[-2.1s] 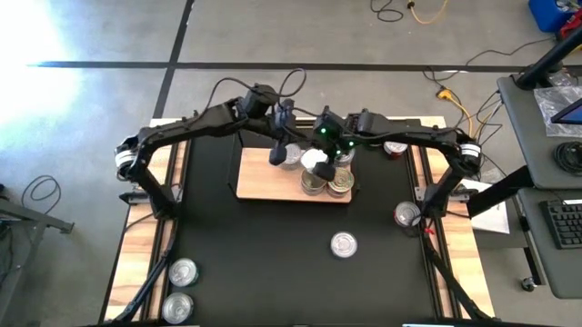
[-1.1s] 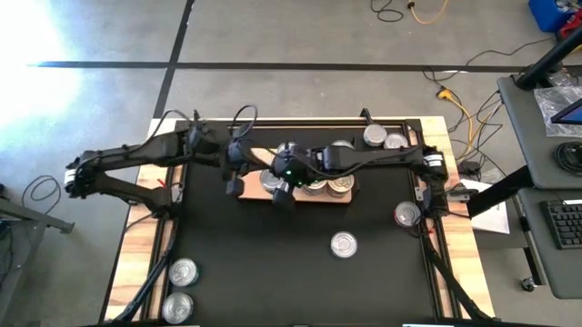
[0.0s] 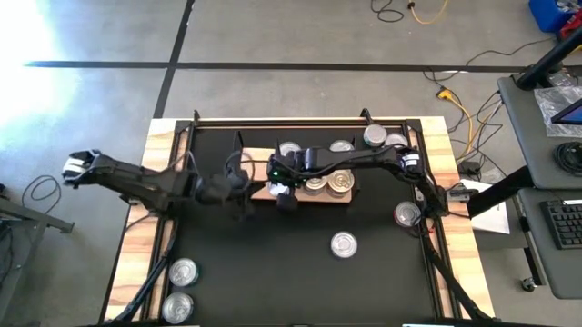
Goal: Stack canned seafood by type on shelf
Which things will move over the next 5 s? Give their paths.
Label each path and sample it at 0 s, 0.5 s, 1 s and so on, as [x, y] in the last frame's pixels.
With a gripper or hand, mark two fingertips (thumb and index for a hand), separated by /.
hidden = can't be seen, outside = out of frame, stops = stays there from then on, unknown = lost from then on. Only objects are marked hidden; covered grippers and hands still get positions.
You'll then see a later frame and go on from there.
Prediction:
left gripper: [266, 183]/[264, 187] [263, 195]/[261, 200] [272, 199]/[275, 203] [276, 188]/[279, 192] [281, 191]/[285, 194] [281, 191]/[285, 194] [282, 190]/[285, 194] [282, 189]/[286, 193] [283, 188]/[286, 192] stops

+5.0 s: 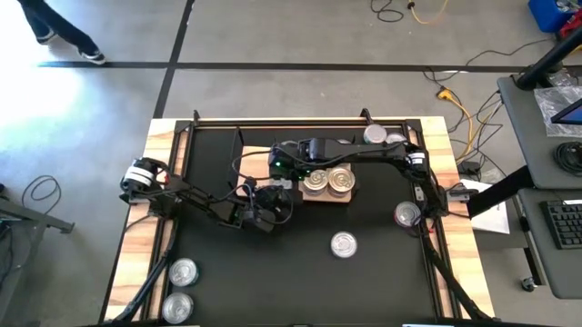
left gripper: [281, 184]/[285, 188] [263, 173]/[266, 177] [245, 161]/[248, 166] [232, 152]/[233, 157] [226, 151]/[228, 155] [224, 149]/[225, 154] [222, 144]/[224, 149] [234, 135]/[236, 140] [240, 120]/[241, 124] [233, 114]/[233, 119] [224, 142]/[226, 148]
right gripper: [285, 171]/[282, 193] [284, 171]/[281, 193] [283, 171]/[281, 193] [283, 170]/[280, 193] [282, 169]/[279, 194] [283, 164]/[280, 191] [291, 144]/[285, 174] [328, 120]/[318, 141] [357, 109]/[347, 130] [372, 105]/[360, 128] [361, 128]/[353, 157]

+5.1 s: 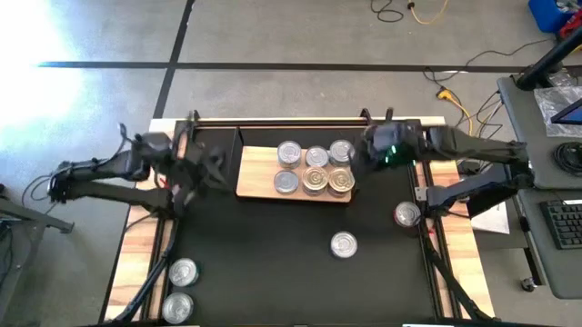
silver can with green label: [184, 272] [184, 272] hidden hidden hidden [228, 275] [242, 275] [251, 274] stops
left gripper: [223, 149]/[225, 155] [219, 247]/[224, 253] [194, 273]/[197, 276] [190, 270]/[194, 274] [200, 270]/[202, 275] [216, 271]/[216, 276] [223, 272]/[223, 277] [231, 271]/[231, 277] [227, 271]/[227, 276] [224, 271]/[224, 276] [219, 273]/[220, 279]
right gripper: [358, 134]/[351, 164] [348, 224]/[340, 253] [348, 263]/[341, 293] [346, 272]/[337, 297] [338, 264]/[325, 288] [316, 257]/[299, 281] [296, 268]/[282, 290] [287, 267]/[274, 291] [279, 259]/[270, 286] [272, 252]/[265, 282] [262, 254]/[261, 284]

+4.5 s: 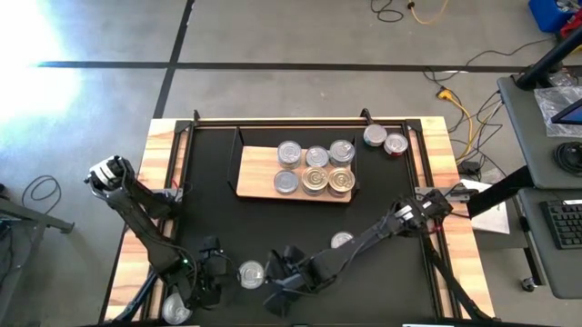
silver can with green label: [251, 274] [251, 274] [251, 274] [251, 274] [251, 274] [252, 273] [255, 268] [259, 263] stops
left gripper: [224, 271]/[224, 276] [219, 273]/[220, 279] [215, 276]/[216, 281] [212, 278]/[214, 283] [211, 279]/[213, 283] [215, 277]/[218, 282] [228, 273]/[231, 278] [241, 269]/[244, 273] [237, 267]/[239, 271] stops
right gripper: [272, 252]/[265, 282] [262, 254]/[261, 284] [253, 257]/[258, 287] [247, 259]/[257, 289] [247, 260]/[257, 288] [247, 258]/[258, 286] [249, 255]/[259, 283] [251, 251]/[261, 279] [252, 246]/[263, 275] [253, 244]/[262, 272] [252, 249]/[262, 276]

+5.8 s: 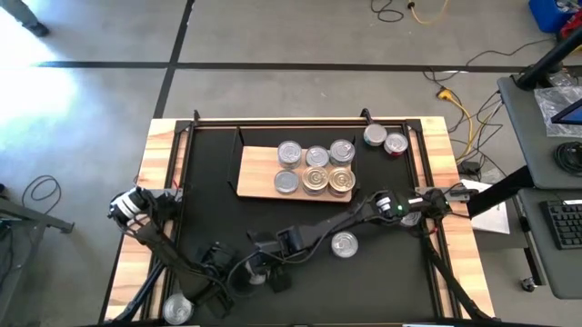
silver can with green label: [257, 271] [256, 268] [255, 268] [259, 267] [263, 266] [266, 268] [267, 267] [269, 266] [274, 260] [278, 244] [288, 173]
left gripper: [242, 260]/[245, 264] [233, 253]/[236, 258] [201, 268]/[205, 272] [224, 265]/[227, 270] [248, 263]/[250, 267] [252, 263]/[254, 267] [254, 263]/[256, 267] [255, 261]/[257, 266] [253, 254]/[255, 258] [247, 233]/[250, 237] [262, 189]/[262, 194]
right gripper: [247, 259]/[261, 283] [247, 257]/[260, 280] [248, 257]/[260, 279] [252, 256]/[264, 278] [256, 255]/[268, 277] [259, 257]/[270, 278] [261, 256]/[271, 278] [262, 255]/[272, 277] [268, 250]/[278, 271] [274, 233]/[281, 257] [288, 161]/[285, 186]

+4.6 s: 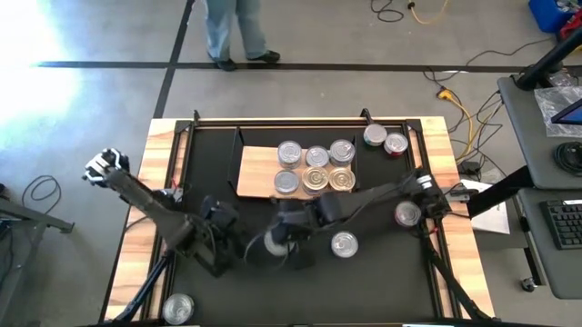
silver can with green label: [279, 241] [290, 156] [316, 131] [322, 140] [321, 142] [320, 143] [319, 145] [318, 146] [317, 150] stops
left gripper: [246, 228]/[248, 233] [266, 180]/[266, 184] [267, 160]/[266, 163] [270, 114]/[268, 118] [281, 127]/[280, 131] [292, 140]/[291, 143] [301, 151]/[300, 154] [304, 154]/[302, 158] [306, 157]/[304, 161] stops
right gripper: [275, 229]/[281, 253] [292, 144]/[286, 169] [320, 119]/[310, 142] [326, 129]/[316, 151] [325, 131]/[316, 152] [323, 132]/[316, 154] [322, 134]/[316, 156] [320, 136]/[316, 157] [319, 139]/[316, 161] stops
bystander's left hand (as seen): outside [200, 3]/[196, 8] [306, 9]/[300, 16] [265, 35]/[260, 42] [287, 34]/[283, 40] [309, 33]/[305, 39] [319, 37]/[315, 43] [281, 62]/[277, 69] [281, 73]/[277, 79] [271, 73]/[267, 80] [266, 74]/[263, 81]
bystander's right hand (as seen): outside outside outside outside outside outside [390, 10]/[395, 16] [359, 15]/[364, 23] [342, 18]/[347, 26] [339, 18]/[344, 26] [337, 19]/[342, 26]

